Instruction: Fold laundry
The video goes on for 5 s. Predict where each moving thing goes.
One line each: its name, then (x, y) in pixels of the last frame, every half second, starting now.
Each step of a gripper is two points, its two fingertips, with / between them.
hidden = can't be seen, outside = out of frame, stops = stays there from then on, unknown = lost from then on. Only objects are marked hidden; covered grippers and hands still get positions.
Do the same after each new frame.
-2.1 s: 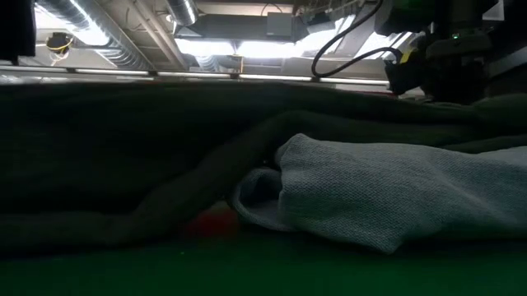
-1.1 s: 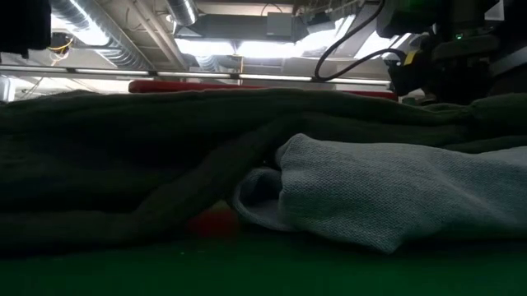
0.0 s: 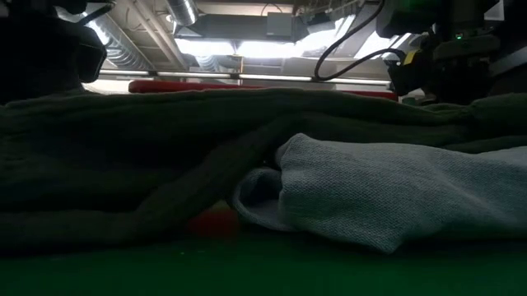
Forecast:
robot's left gripper: (83, 154)/(93, 132) (118, 163)/(130, 141) (146, 140)/(156, 118) (157, 130)/(157, 129) (19, 178)/(19, 178) (26, 189)/(31, 176) (24, 176)/(28, 157) (33, 130)/(36, 104) (122, 0)/outside (62, 205)/(46, 166) outside
robot's right gripper: (465, 144)/(464, 149) (465, 143)/(464, 149) (464, 143)/(463, 149) (464, 143)/(463, 149) (484, 147)/(483, 150) (485, 148)/(483, 150) (459, 124)/(459, 129) (431, 105)/(429, 115) (462, 107)/(453, 115) (506, 158)/(495, 159) outside/(514, 165)

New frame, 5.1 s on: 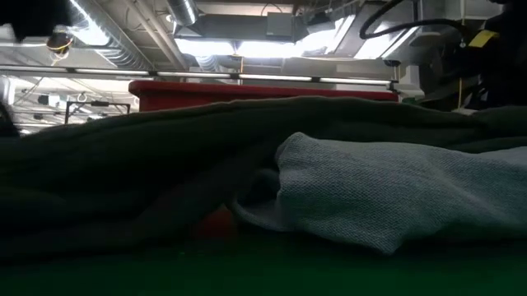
robot's left gripper: outside (109, 34)/(108, 28) (120, 144)/(120, 144) (107, 159)/(107, 159) (64, 194)/(64, 194) (45, 94)/(45, 94) (52, 77)/(50, 52) (91, 50)/outside (6, 61)/outside outside outside
robot's right gripper: outside/(513, 162) (497, 130)/(483, 135) (479, 130)/(467, 133) (491, 155)/(479, 154) (516, 178)/(502, 175) (498, 133)/(482, 137) (493, 115)/(477, 122) stops

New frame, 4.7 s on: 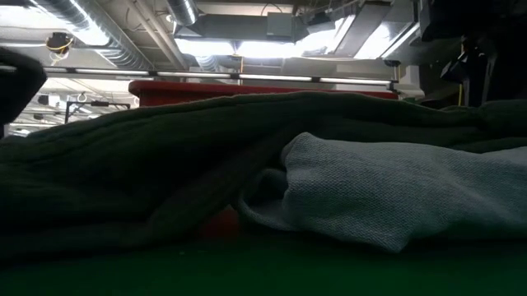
dark green shirt: (240, 160) (250, 156) (266, 143) (307, 108) (326, 94) (327, 94) (327, 93) (325, 96) (327, 94) (334, 93) (362, 96)
robot's left gripper: outside outside (71, 117)/(70, 116) outside outside outside outside outside outside outside outside
robot's right gripper: (492, 114)/(477, 122) (491, 114)/(477, 122) (513, 112)/(495, 122) (433, 15)/(422, 36) outside outside outside outside outside/(316, 16) (323, 4)/(323, 6) (398, 4)/(398, 5)

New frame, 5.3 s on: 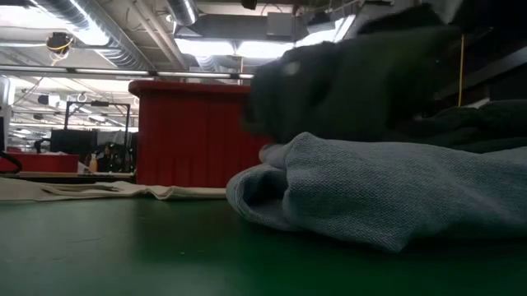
dark green shirt: (379, 97) (428, 103) (437, 105) (445, 107) (454, 115) (449, 115) (445, 115) stops
robot's left gripper: outside outside (359, 5)/outside (384, 73)/(394, 63) (363, 159)/(373, 155) (330, 166)/(338, 164) (340, 72)/(347, 62) (375, 20)/(384, 1) (386, 63)/(396, 48) (387, 60)/(397, 45) (391, 47)/(401, 29)
robot's right gripper: (452, 31)/(452, 31) outside outside outside outside outside outside (466, 56)/(465, 56) (457, 87)/(437, 87) (480, 118)/(459, 123) (497, 125)/(494, 125)

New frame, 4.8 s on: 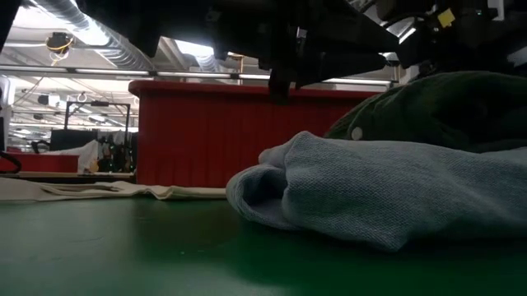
dark green shirt: (442, 116) (445, 107) (457, 126) (455, 120) (445, 118) stops
robot's left gripper: (387, 59)/(398, 43) (403, 64)/(415, 47) (420, 189)/(437, 184) (458, 152)/(480, 145) (477, 28)/(503, 3) (467, 25)/(491, 2) (439, 30)/(456, 12) (357, 51)/(365, 42) (355, 98)/(363, 89) (343, 114)/(351, 105) (333, 123)/(341, 114)
robot's right gripper: (480, 125)/(477, 126) outside/(525, 120) (525, 120)/(522, 120) outside/(515, 118) (499, 95)/(483, 98) (491, 91)/(475, 94) (479, 65)/(468, 71) (429, 39)/(414, 47) (396, 84)/(383, 87) (375, 110)/(367, 118) (358, 130)/(357, 139)

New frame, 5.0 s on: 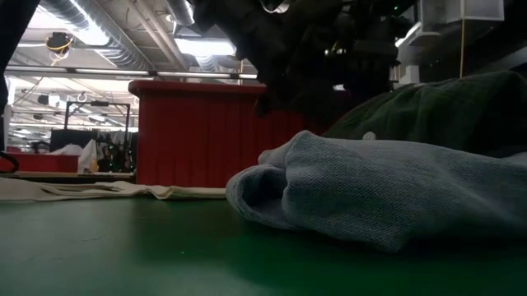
dark green shirt: (443, 118) (443, 118) (444, 114) (445, 113) (445, 113) (445, 113) (453, 110) (453, 110) (452, 113) stops
robot's left gripper: (333, 123)/(341, 114) (334, 122)/(342, 113) (334, 122)/(342, 113) (334, 121)/(342, 114) (343, 112)/(352, 104) (361, 105)/(370, 96) (349, 155)/(359, 151) (352, 152)/(362, 148) (352, 139)/(363, 134) (352, 120)/(362, 114) (352, 118)/(362, 112)
robot's right gripper: (358, 130)/(357, 139) (379, 143)/(378, 149) (403, 141)/(403, 141) (458, 121)/(458, 121) (459, 110)/(459, 110) (462, 105)/(462, 105) (524, 138)/(524, 138) (525, 140)/(523, 140) (521, 134)/(511, 133) (515, 107)/(511, 113) outside

